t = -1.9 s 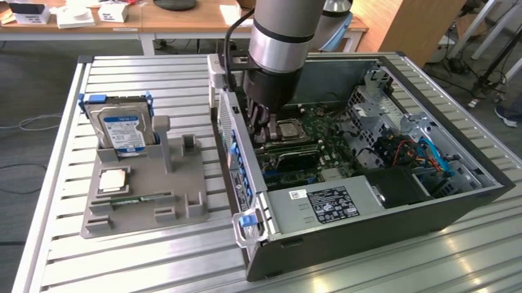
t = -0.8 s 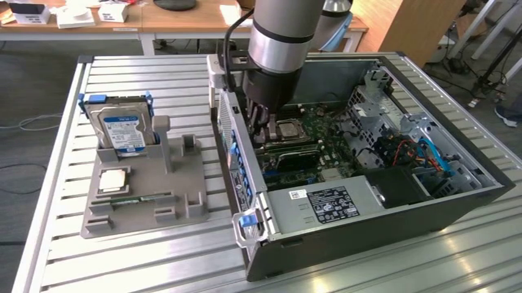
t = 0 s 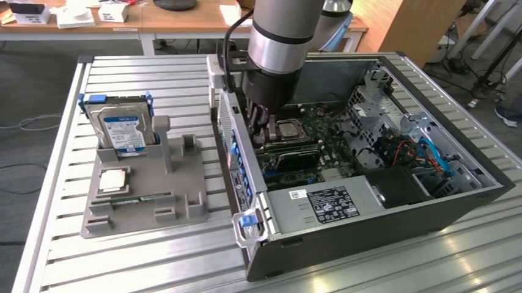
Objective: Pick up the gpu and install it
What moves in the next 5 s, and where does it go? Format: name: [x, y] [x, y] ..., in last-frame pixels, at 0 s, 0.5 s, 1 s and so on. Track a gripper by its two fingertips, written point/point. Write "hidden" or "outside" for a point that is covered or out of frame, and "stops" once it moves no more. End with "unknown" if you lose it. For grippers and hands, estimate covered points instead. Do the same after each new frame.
gripper: [254, 144]/[254, 145] [254, 144]/[254, 145] [254, 145]/[254, 145] [254, 145]/[254, 145] [253, 145]/[253, 145] [256, 144]/[256, 145] [257, 144]/[257, 144] [261, 144]/[261, 144] [265, 143]/[265, 143] stops

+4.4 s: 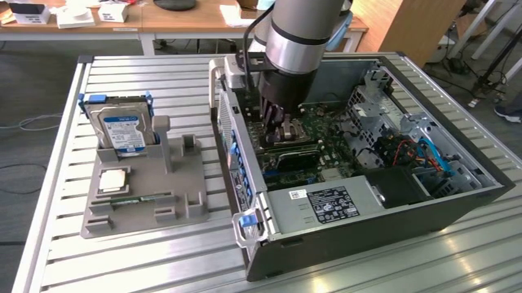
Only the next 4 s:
gripper: [266, 143]/[266, 143] [265, 145]/[266, 146] [265, 147]/[265, 147] [265, 147]/[265, 148] [267, 147]/[267, 147] [273, 146]/[273, 147] [279, 146]/[279, 146] [284, 145]/[285, 145] [289, 144]/[290, 144]

